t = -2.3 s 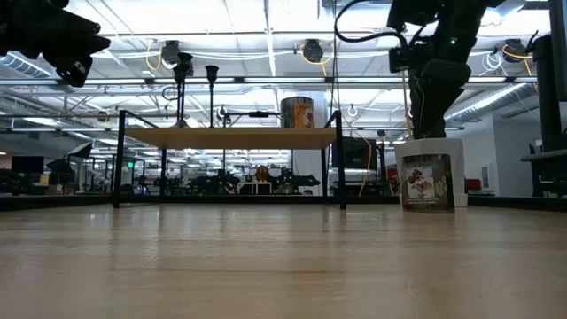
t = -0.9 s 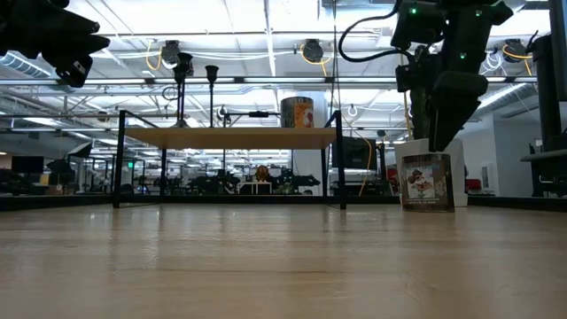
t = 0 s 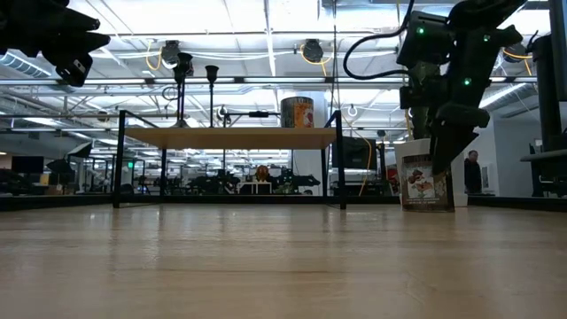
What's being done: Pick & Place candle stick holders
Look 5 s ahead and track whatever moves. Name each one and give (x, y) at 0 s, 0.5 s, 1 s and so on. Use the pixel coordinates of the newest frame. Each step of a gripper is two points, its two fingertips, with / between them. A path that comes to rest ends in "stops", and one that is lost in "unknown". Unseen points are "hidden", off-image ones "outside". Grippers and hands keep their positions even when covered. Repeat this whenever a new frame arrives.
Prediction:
dark jar candle with picture label: (428, 183) (427, 181) (430, 175) (418, 136) (371, 89) (321, 55) (295, 52) (287, 70) (280, 87) (284, 92) (302, 94)
robot's left gripper: (109, 38)/(98, 24) (109, 38)/(98, 25) (109, 36)/(98, 22) (109, 33)/(99, 18) (109, 33)/(99, 18) (110, 21)/(100, 4) (110, 20)/(100, 3) (110, 16)/outside (112, 11)/outside (135, 17)/(130, 1) (140, 24)/(135, 9)
robot's right gripper: (434, 170)/(431, 166) (427, 168)/(426, 166) (422, 157)/(422, 157) (413, 117)/(413, 117) (374, 46)/(374, 46) (319, 12)/(319, 12) (294, 29)/(294, 29) (287, 42)/(287, 42) (278, 71)/(278, 71) (281, 73)/(281, 73) (300, 75)/(300, 75)

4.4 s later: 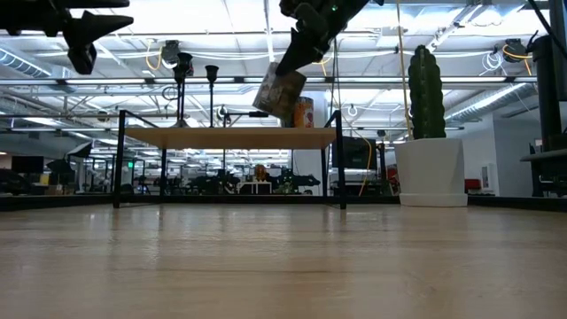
dark jar candle with picture label: (280, 91) (298, 93) (307, 94) (307, 101) (305, 103) (310, 104) (311, 104) (311, 104) (310, 104) (305, 104) (293, 106)
robot's right gripper: (278, 71)/(278, 71) (297, 77)/(297, 77) (305, 73)/(305, 73) (305, 79)/(305, 79) (302, 85)/(302, 86) (295, 81)/(296, 83) (288, 67)/(291, 69) (344, 63)/(345, 63) (338, 91)/(338, 91) (326, 93)/(326, 93) (312, 88)/(312, 88)

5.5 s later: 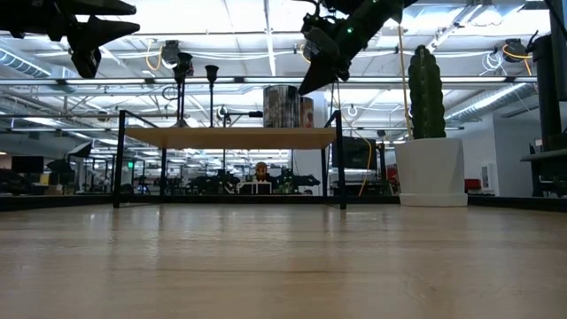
dark jar candle with picture label: (282, 107) (282, 107) (282, 107) (282, 107) (276, 108) (261, 110) stops
robot's right gripper: (301, 92)/(301, 92) (287, 91)/(287, 91) (297, 77)/(297, 77) (304, 91)/(304, 91) (295, 102)/(295, 102) (283, 104)/(283, 104) (263, 77)/(263, 77) (244, 88)/(244, 88) (248, 88)/(248, 88) (254, 92)/(254, 92) (252, 87)/(252, 87)

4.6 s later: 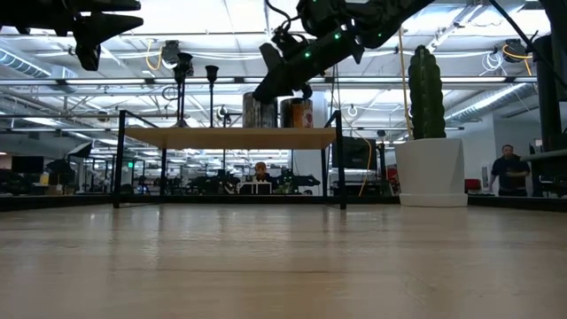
robot's left gripper: (143, 19)/(140, 5) (143, 19)/(140, 5) (143, 19)/(140, 5) (144, 26)/(142, 13) (144, 29)/(143, 16) stops
robot's right gripper: (256, 93)/(256, 93) (251, 73)/(251, 73) (303, 53)/(303, 53) (312, 90)/(312, 90) (313, 82)/(313, 82) (310, 83)/(311, 83) (307, 87)/(308, 86) (301, 93)/(302, 91) (299, 97)/(300, 95) (300, 98)/(300, 96) (299, 94)/(299, 92)

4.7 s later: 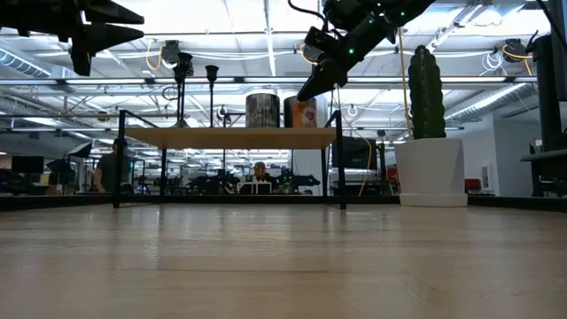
robot's right gripper: (298, 98)/(299, 96) (299, 91)/(299, 89) (321, 51)/(322, 51) (424, 44)/(426, 51) outside/(561, 28) outside outside outside outside outside outside

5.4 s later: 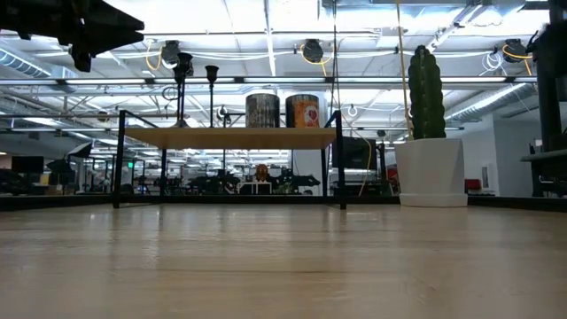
gray streaked jar candle: hidden (479, 68) (357, 55) (305, 62) (298, 73) (291, 85) (287, 94) (288, 100) (291, 101) stops
robot's right gripper: outside (489, 74)/(489, 74) (369, 56)/(369, 56) (317, 57)/(317, 57) (308, 80)/(308, 80) (303, 80)/(303, 80) (299, 85)/(299, 85) (299, 92)/(299, 92) (293, 90)/(294, 91) (289, 88)/(291, 89) (285, 70)/(286, 71)

